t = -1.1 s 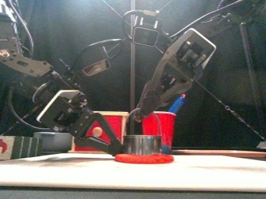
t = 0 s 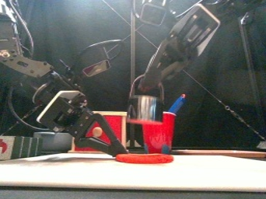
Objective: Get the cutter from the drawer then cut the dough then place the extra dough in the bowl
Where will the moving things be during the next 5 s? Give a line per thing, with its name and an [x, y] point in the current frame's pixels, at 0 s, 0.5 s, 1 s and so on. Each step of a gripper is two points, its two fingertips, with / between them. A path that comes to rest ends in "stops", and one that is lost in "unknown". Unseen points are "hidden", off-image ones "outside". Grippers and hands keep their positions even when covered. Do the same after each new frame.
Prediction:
metal round cutter: [145, 102] [178, 120] [204, 134] [205, 135] [206, 137] [207, 138] [209, 140] stops
red dough ring: [144, 158] [144, 157] [143, 155] [141, 156] [140, 156] [138, 156] [137, 157] [136, 156] [137, 156] [136, 114] [105, 62]
robot's left gripper: [109, 145]/[106, 149] [111, 135]/[109, 137] [115, 128]/[113, 129] [118, 113]/[118, 111] [122, 106]/[123, 103] [118, 137]/[115, 138] [121, 134]/[118, 135] [118, 141]/[115, 143] [125, 128]/[124, 128] [128, 63]/[129, 59] [90, 53]/[92, 51]
robot's right gripper: [156, 69]/[154, 72] [198, 100]/[195, 102] [208, 108]/[196, 114] [205, 103]/[192, 112] [204, 102]/[192, 112] [200, 100]/[189, 110] [200, 101]/[189, 110] [199, 100]/[189, 110] [199, 100]/[189, 110] [196, 100]/[186, 109] [192, 99]/[183, 108]

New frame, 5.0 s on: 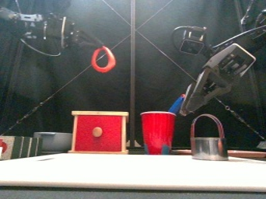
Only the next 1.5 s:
red dough ring: [104, 60] [91, 84] [79, 109] [66, 133]
robot's left gripper: [88, 55]/[90, 53] [61, 90]/[65, 89] [56, 99]/[64, 94] [61, 95]/[67, 88]
robot's right gripper: [192, 100]/[182, 108] [190, 99]/[181, 107] [186, 97]/[178, 105] [176, 87]/[170, 97]

